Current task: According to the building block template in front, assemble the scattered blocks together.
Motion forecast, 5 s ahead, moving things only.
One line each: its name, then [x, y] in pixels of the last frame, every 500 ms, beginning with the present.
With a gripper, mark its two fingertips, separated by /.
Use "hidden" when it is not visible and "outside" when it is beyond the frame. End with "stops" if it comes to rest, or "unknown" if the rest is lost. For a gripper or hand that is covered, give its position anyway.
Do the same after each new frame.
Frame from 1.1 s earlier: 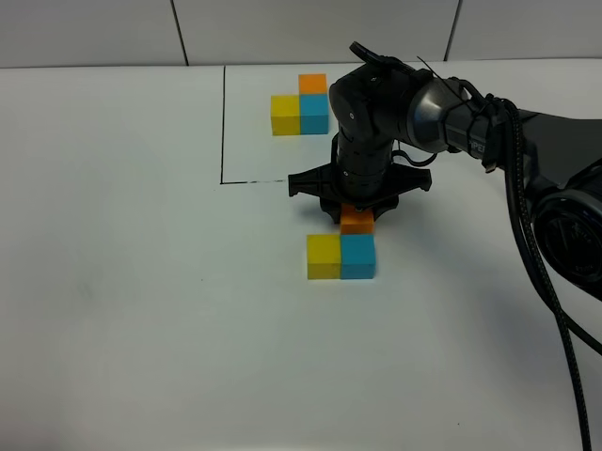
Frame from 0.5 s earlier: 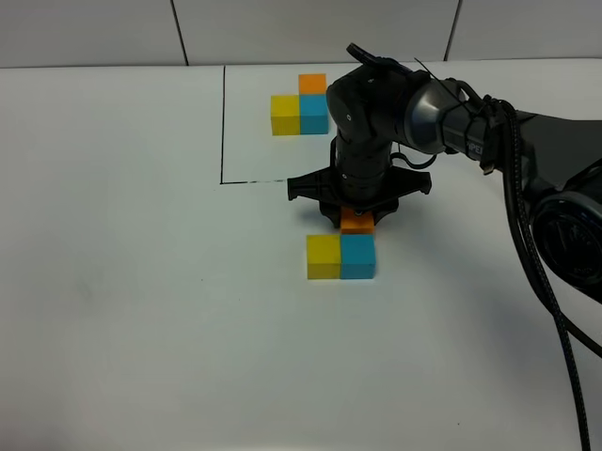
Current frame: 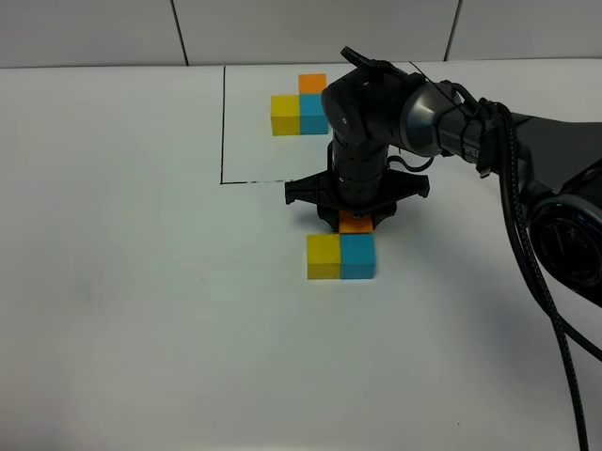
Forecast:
black robot gripper: [336, 230]/[374, 227] [336, 231]/[374, 229] [336, 231]/[374, 229] [361, 195]/[414, 192] [391, 152]/[462, 147] [423, 111]/[510, 104] [495, 114]/[585, 104] outside outside outside outside

